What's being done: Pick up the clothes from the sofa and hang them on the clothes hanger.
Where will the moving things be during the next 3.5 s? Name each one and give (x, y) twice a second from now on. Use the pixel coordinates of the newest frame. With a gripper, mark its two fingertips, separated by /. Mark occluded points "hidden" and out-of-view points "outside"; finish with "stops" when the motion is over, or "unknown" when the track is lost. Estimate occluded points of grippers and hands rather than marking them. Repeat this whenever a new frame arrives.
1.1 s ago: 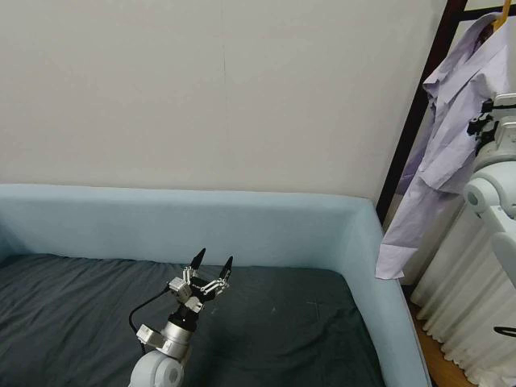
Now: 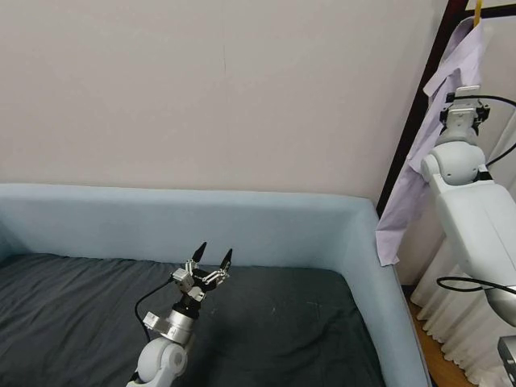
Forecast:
lavender shirt: (439, 138) (440, 148) (437, 150) (435, 150) (434, 151) (425, 150) (430, 147) (422, 155)
yellow clothes hanger: (468, 48) (471, 58) (470, 60) (469, 60) (468, 61) (459, 67) stops
robot's left gripper: (206, 245)/(229, 250) (204, 247)/(228, 253) (202, 250)/(226, 255) (201, 252)/(225, 257) (200, 254)/(225, 260) (194, 258)/(219, 264) (174, 269)/(207, 268) (174, 302)/(209, 299)
robot's right gripper: (471, 90)/(471, 91) (472, 93)/(471, 93) (469, 97)/(469, 97) (466, 96)/(466, 96) (474, 70)/(446, 70) (430, 110)/(390, 111) (364, 220)/(332, 221) (380, 279)/(343, 279)

